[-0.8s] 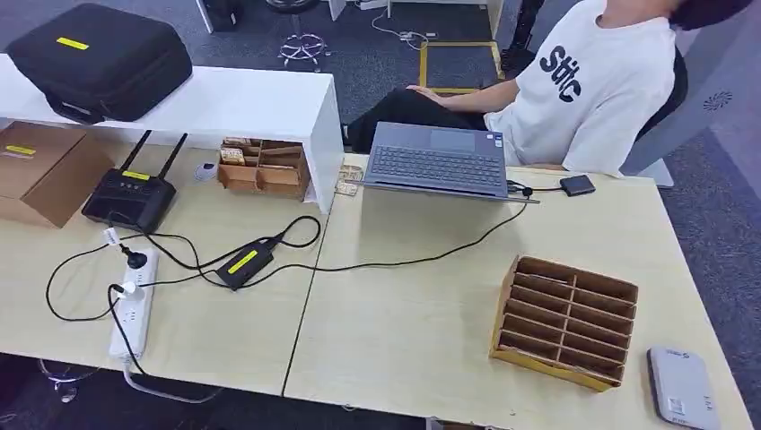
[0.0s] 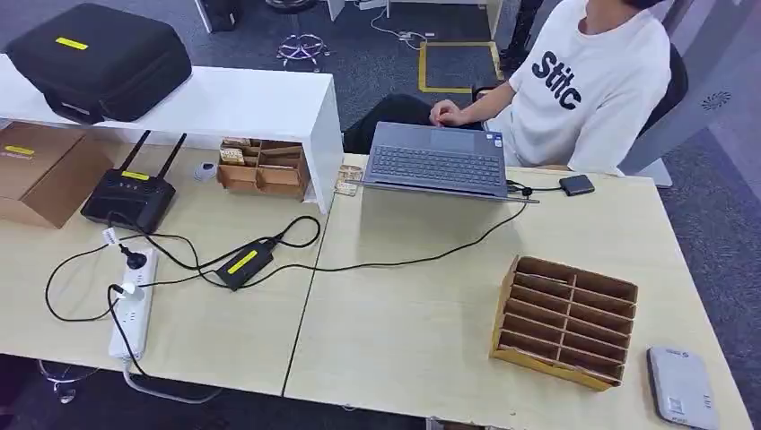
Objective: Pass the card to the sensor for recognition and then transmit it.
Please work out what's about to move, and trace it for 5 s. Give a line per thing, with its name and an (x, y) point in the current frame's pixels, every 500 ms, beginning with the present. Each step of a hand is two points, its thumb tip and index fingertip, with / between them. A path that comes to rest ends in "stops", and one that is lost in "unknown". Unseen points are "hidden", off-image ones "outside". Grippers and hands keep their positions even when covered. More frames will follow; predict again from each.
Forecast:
human hand on the left: (440, 120)/(435, 124) (441, 117)/(433, 119) (437, 122)/(426, 122) (434, 126)/(422, 125) (433, 126)/(421, 125) (433, 126)/(421, 125) (441, 126)/(429, 126) (455, 134)/(441, 135) (458, 135)/(444, 137) (458, 135)/(444, 137) (484, 125)/(468, 140)

